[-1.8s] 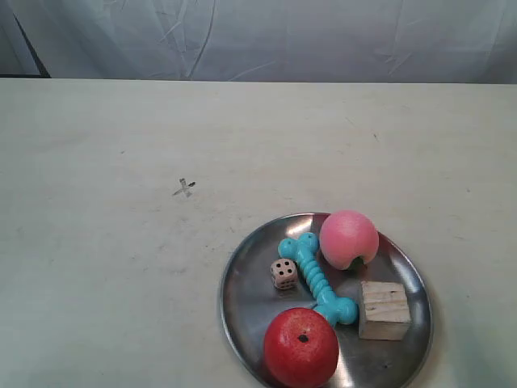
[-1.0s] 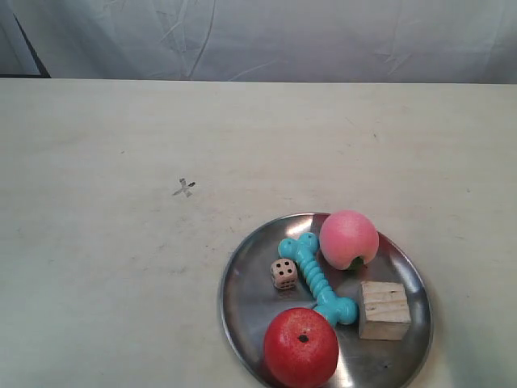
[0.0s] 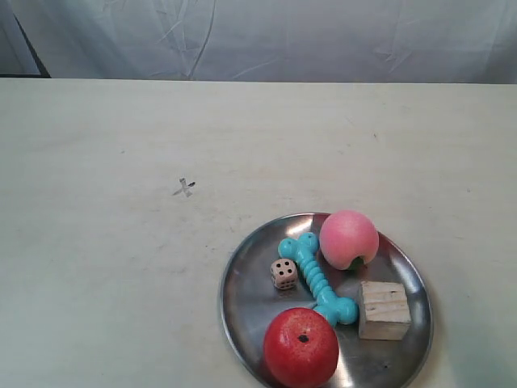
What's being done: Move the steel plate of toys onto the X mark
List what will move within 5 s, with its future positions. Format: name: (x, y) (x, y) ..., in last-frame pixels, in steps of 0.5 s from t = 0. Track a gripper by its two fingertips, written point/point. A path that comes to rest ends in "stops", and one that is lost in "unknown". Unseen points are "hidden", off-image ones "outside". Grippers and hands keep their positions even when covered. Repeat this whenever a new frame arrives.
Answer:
round steel plate: (326, 305) (326, 305) (326, 305) (326, 305) (326, 305) (326, 305) (321, 304) (313, 299) (289, 220) (215, 190) (183, 181)
red toy apple: (301, 348) (301, 348) (301, 348) (301, 348) (301, 348) (301, 348) (291, 347) (279, 339) (254, 242) (181, 208) (148, 199)
pink toy peach: (349, 240) (349, 240) (349, 240) (349, 240) (349, 240) (349, 240) (344, 240) (341, 238) (322, 162) (251, 140) (218, 134)
turquoise toy bone: (317, 280) (317, 280) (317, 280) (317, 280) (317, 280) (317, 280) (311, 280) (306, 276) (285, 196) (216, 169) (185, 162)
wooden cube: (384, 310) (384, 310) (384, 310) (384, 310) (384, 310) (384, 310) (376, 311) (367, 309) (338, 225) (260, 195) (225, 185)
small wooden die: (284, 273) (284, 273) (284, 273) (284, 273) (284, 273) (284, 273) (279, 272) (276, 266) (258, 188) (191, 161) (161, 155)
robot's left gripper: outside outside (154, 186)/(155, 186) (161, 245)/(162, 245) (193, 295)/(219, 281) (211, 290)/(234, 279) (230, 301)/(242, 295) (230, 292)/(232, 291) (210, 204)/(211, 203) (138, 169)/(140, 168) (110, 190)/(115, 188)
robot's right gripper: outside outside (455, 229)/(455, 229) (461, 246)/(461, 246) (454, 276)/(462, 280) (429, 295)/(457, 309) (391, 306)/(417, 316) (402, 311)/(408, 313) (375, 232)/(380, 234) (293, 203)/(298, 205) (257, 197)/(262, 198)

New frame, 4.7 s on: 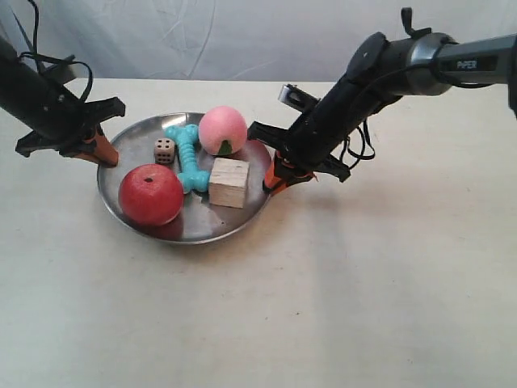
round steel plate: (185, 178) (181, 183) (177, 188) (173, 192) (169, 193) (165, 194) stops
red toy apple: (151, 195) (146, 201) (142, 208) (137, 213) (131, 213) (125, 212) stops
pink toy peach: (222, 131) (216, 136) (209, 141) (204, 146) (201, 147) (199, 148) stops
turquoise toy bone: (188, 158) (183, 164) (177, 170) (172, 175) (169, 175) (166, 176) stops
wooden cube: (229, 183) (223, 186) (217, 190) (212, 193) (207, 195) (203, 196) stops
small wooden die: (164, 150) (159, 158) (155, 165) (150, 171) (147, 171) (144, 171) stops
robot's left gripper: (114, 162)/(117, 161) (108, 190)/(114, 188) (94, 189)/(110, 185) (89, 187)/(106, 182) (79, 171)/(97, 166) (66, 125)/(80, 120) outside outside stops
robot's right gripper: (267, 192)/(271, 194) (257, 198)/(261, 199) (256, 196)/(260, 197) (254, 196)/(257, 197) (242, 198)/(269, 204) (255, 168)/(282, 173) (285, 77)/(286, 77) outside outside outside outside

